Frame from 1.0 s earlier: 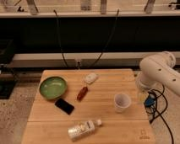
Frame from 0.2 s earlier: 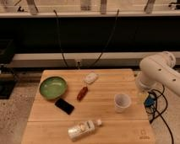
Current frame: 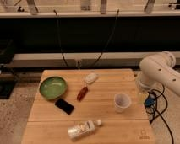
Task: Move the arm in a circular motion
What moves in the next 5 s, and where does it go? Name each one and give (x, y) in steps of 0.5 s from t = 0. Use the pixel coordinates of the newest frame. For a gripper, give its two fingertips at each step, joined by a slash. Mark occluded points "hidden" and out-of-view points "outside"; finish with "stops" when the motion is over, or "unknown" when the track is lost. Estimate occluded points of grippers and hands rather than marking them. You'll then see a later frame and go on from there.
robot's right gripper: (139, 105)/(134, 84) (139, 105)/(134, 84) (131, 103)/(126, 83) (125, 100)/(120, 81) (121, 98)/(116, 80) (117, 99)/(111, 81) (112, 98)/(107, 80) (109, 96)/(104, 79) (110, 95)/(105, 78) (111, 94)/(105, 78) (113, 94)/(106, 78)

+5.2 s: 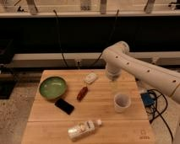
robot's right gripper: (113, 94)/(107, 78) (114, 94)/(107, 78) (115, 93)/(107, 78) (116, 93)/(108, 77) (117, 93)/(108, 78) (118, 93)/(109, 78) (119, 94)/(109, 79) stops

